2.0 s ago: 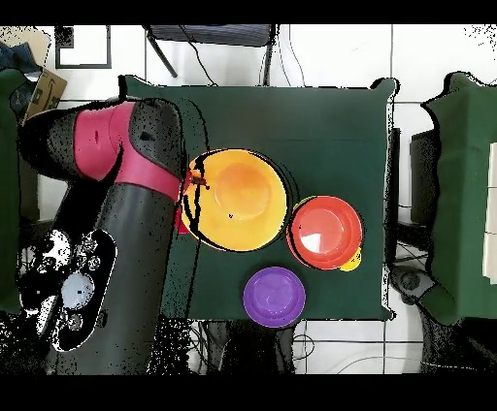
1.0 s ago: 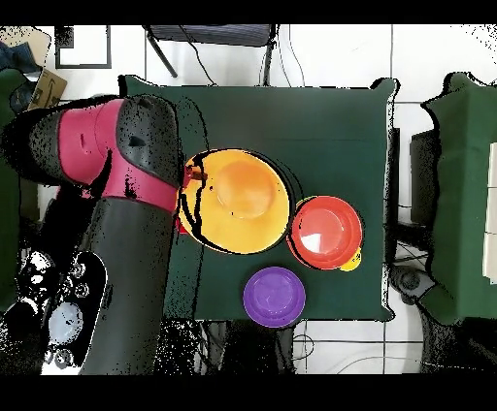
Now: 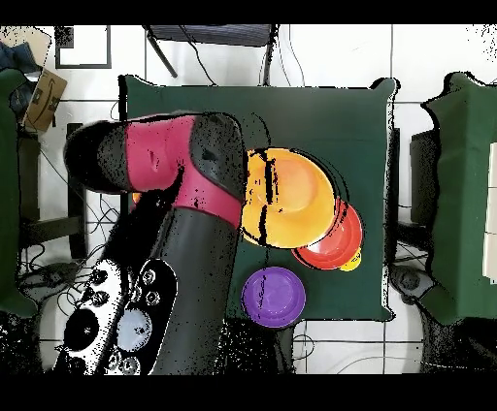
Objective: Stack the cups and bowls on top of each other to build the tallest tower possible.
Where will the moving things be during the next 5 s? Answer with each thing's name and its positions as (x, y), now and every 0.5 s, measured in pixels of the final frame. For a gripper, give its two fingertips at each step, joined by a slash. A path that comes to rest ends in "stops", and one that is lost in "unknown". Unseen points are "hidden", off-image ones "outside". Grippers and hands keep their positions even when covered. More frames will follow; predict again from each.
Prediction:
large yellow bowl: (283, 198) (292, 203) (299, 206) (305, 208) (303, 207) (301, 211) (310, 220) (318, 232) (323, 238) (322, 234) (323, 233)
gripper: (249, 168)/(249, 168) (257, 174)/(257, 174) (262, 183)/(262, 183) (271, 191)/(271, 191) (268, 195)/(268, 195) (267, 202)/(267, 202) (272, 208)/(272, 208) (279, 224)/(279, 224) (284, 235)/(284, 235) (286, 233)/(286, 233) (287, 233)/(287, 233)

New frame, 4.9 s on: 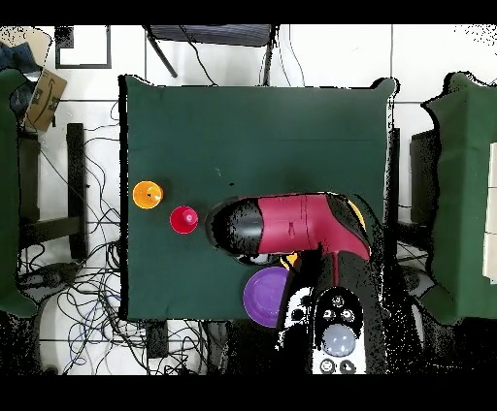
large yellow bowl: (322, 233) (324, 232) (324, 230) (331, 230) (338, 233) (339, 235) (332, 234) stops
gripper: (287, 233)/(287, 233) (288, 232)/(288, 232) (289, 228)/(289, 228) (295, 227)/(295, 227) (291, 226)/(307, 229) (290, 224)/(307, 228) (280, 219)/(297, 222) (273, 217)/(290, 221) (266, 214)/(284, 217) (253, 193)/(271, 195) (237, 176)/(255, 178)

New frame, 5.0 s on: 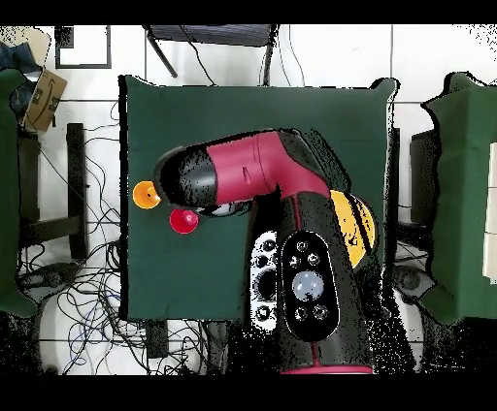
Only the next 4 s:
gripper: (244, 182)/(262, 184) (227, 167)/(245, 169) (219, 153)/(237, 154) (209, 135)/(227, 137) (197, 111)/(215, 114) (189, 96)/(207, 99) (187, 89)/(206, 92) (182, 89)/(200, 93) (181, 101)/(200, 104)

